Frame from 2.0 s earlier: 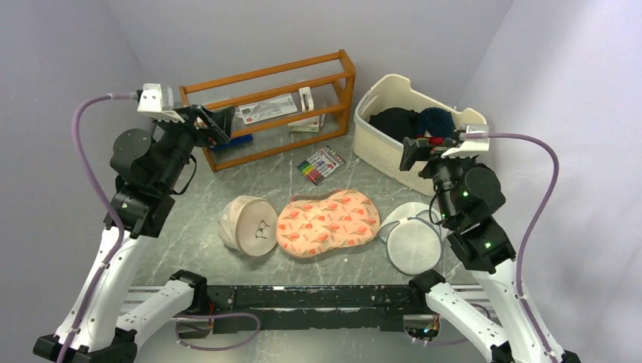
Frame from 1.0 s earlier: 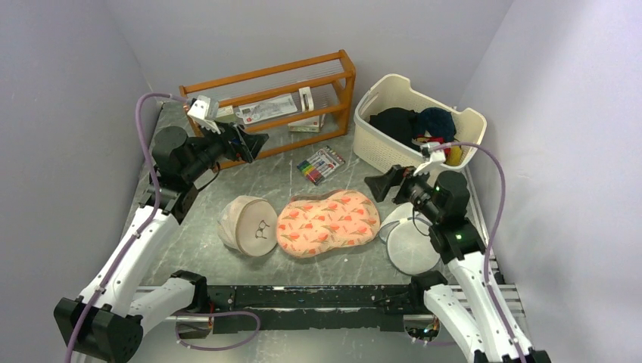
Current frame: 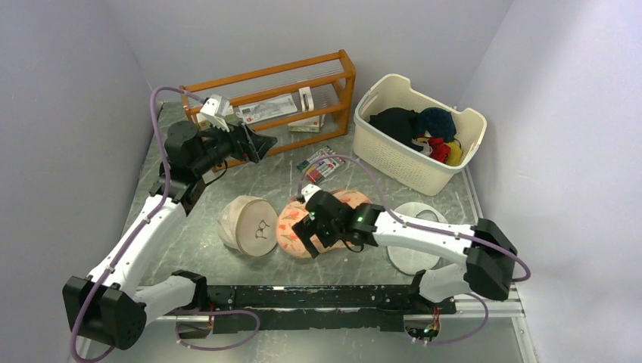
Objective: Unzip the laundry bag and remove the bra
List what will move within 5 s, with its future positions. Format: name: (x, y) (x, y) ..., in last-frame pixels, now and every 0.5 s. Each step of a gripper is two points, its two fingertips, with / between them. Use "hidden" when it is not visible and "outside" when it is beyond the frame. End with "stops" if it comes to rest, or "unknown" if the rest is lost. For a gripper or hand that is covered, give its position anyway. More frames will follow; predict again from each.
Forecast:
peach floral laundry bag: (327, 223) (324, 222) (310, 222) (295, 223) (295, 223) (295, 223) (293, 225) (295, 225) (296, 225) (295, 220) (292, 214)
beige cylindrical mesh bag: (248, 226) (247, 225) (241, 223) (223, 222) stops
robot's left gripper: (256, 133)/(276, 140) (263, 137)/(281, 144) (267, 142)/(284, 148) (268, 142)/(286, 148) (313, 188)/(330, 197) (327, 220)/(340, 234) (328, 227)/(342, 245) (337, 232)/(347, 248) (335, 238)/(338, 243) (335, 228)/(335, 228) (322, 201)/(322, 201)
robot's right gripper: (307, 247)/(330, 227) (320, 243)/(346, 227) (275, 233)/(300, 224) (291, 208)/(317, 200) (349, 193)/(379, 193) (369, 192)/(399, 195) (377, 194)/(406, 198) (393, 193)/(421, 199) (393, 194)/(421, 200) (389, 195)/(419, 200) (381, 196)/(411, 200)

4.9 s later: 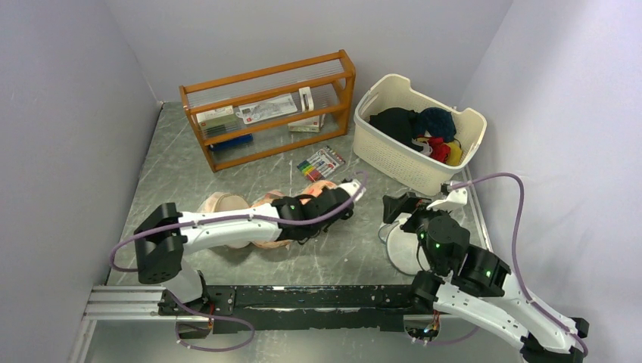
robot's left gripper: (326, 208)/(326, 208) (318, 195)/(318, 195) (318, 197)/(318, 197) (319, 197)/(319, 197) (320, 199)/(320, 199) (321, 200)/(321, 200) (322, 201)/(322, 201) (322, 202)/(322, 202) stops
robot's right gripper: (386, 195)/(416, 200) (340, 210)/(367, 204) (321, 205)/(334, 197) (326, 200)/(333, 197) (325, 202)/(332, 199) (340, 196)/(348, 194) (324, 204)/(329, 201) (330, 202)/(332, 201) (330, 202)/(331, 202) (335, 200)/(336, 200) (342, 196)/(343, 195)

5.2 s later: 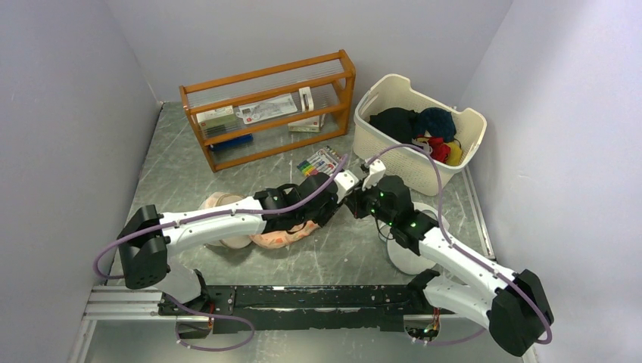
peach floral laundry bag: (290, 216) (295, 214) (299, 210) (300, 207) (297, 204) (295, 205) (293, 208) (291, 211) (290, 214) (289, 219) (290, 220)
robot's left gripper: (326, 204)/(333, 212) (296, 241)/(312, 247) (273, 235)/(292, 235) (285, 218)/(305, 222) (306, 227)/(326, 236) (312, 231)/(318, 234) (303, 240)/(304, 240) (292, 243)/(302, 247) (310, 220)/(328, 228) (315, 232)/(322, 235) (308, 241)/(308, 241)
robot's right gripper: (343, 198)/(344, 198) (346, 219)/(346, 219) (342, 234)/(342, 234) (334, 235)/(334, 234) (331, 234)/(332, 234) (331, 234)/(331, 234) (340, 222)/(340, 222) (335, 216)/(336, 216) (330, 221)/(331, 220) (326, 231)/(326, 231) (327, 225)/(327, 225)

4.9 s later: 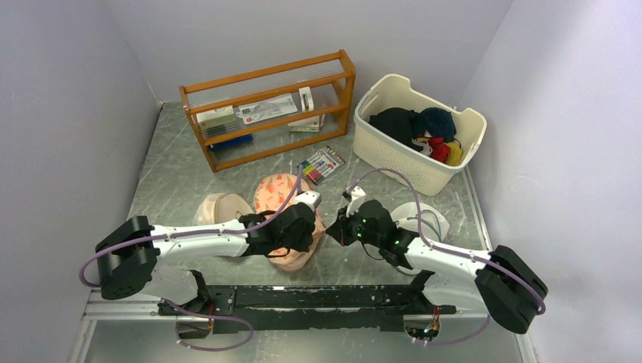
beige cylindrical mesh bag: (224, 222) (224, 222) (224, 222) (224, 222) (224, 222) (219, 216) (216, 209) stops
robot's left gripper: (310, 240)/(310, 240) (298, 248)/(298, 248) (288, 238)/(303, 243) (304, 230)/(319, 237) (303, 238)/(304, 239) (294, 242)/(294, 242) (290, 232)/(290, 232) (277, 226)/(293, 232) (306, 225)/(327, 239) (311, 233)/(321, 239) (306, 239)/(306, 239)
robot's right gripper: (327, 229)/(328, 229) (323, 217)/(323, 217) (324, 221)/(325, 221) (323, 226)/(323, 226) (332, 227)/(332, 227) (344, 212)/(344, 212) (344, 217)/(345, 217) (336, 230)/(337, 230) (332, 232)/(333, 232) (332, 235)/(332, 235) (339, 225)/(339, 225)

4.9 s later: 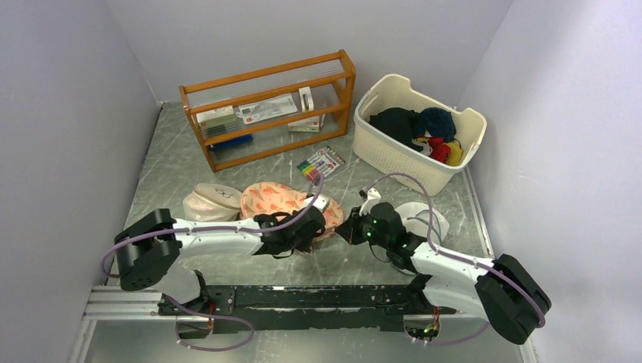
robot's left gripper: (308, 238)/(308, 238) (299, 243)/(299, 243) (293, 232)/(300, 235) (295, 237)/(311, 246) (306, 236)/(321, 247) (307, 244)/(308, 245) (306, 247)/(306, 247) (301, 236)/(320, 248) (256, 189)/(279, 193) (208, 192)/(232, 190) (210, 193)/(235, 192)
robot's right gripper: (337, 228)/(337, 228) (341, 218)/(341, 218) (335, 232)/(336, 232) (331, 237)/(332, 237) (331, 237)/(331, 237) (335, 233)/(336, 233) (336, 219)/(337, 219) (343, 220)/(350, 219) (306, 230)/(324, 217) (280, 250)/(293, 232) (281, 246)/(287, 236)

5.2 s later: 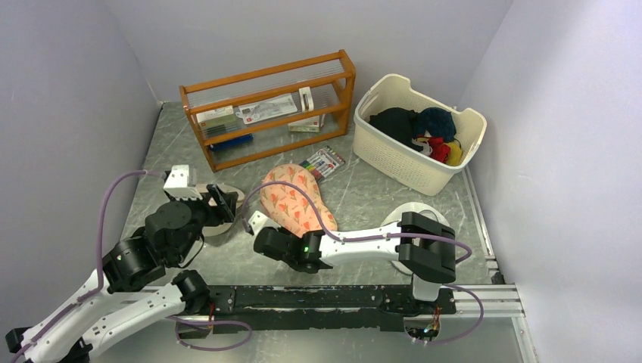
peach floral laundry bag: (297, 210) (299, 209) (310, 206) (322, 202) (325, 205) stops
pink bra: hidden hidden (298, 214) (298, 213) (299, 213) (299, 213) (299, 213) (297, 213) (299, 210) (321, 188) (369, 162)
robot's right gripper: (282, 244)/(285, 240) (300, 217)/(300, 217) (359, 202)/(359, 203) (394, 207)/(399, 211) (365, 195)/(390, 200) (327, 224)/(342, 226) (325, 227)/(332, 229) (323, 229)/(327, 231) (323, 229)/(323, 229) (328, 183)/(328, 183) (377, 131)/(378, 132)

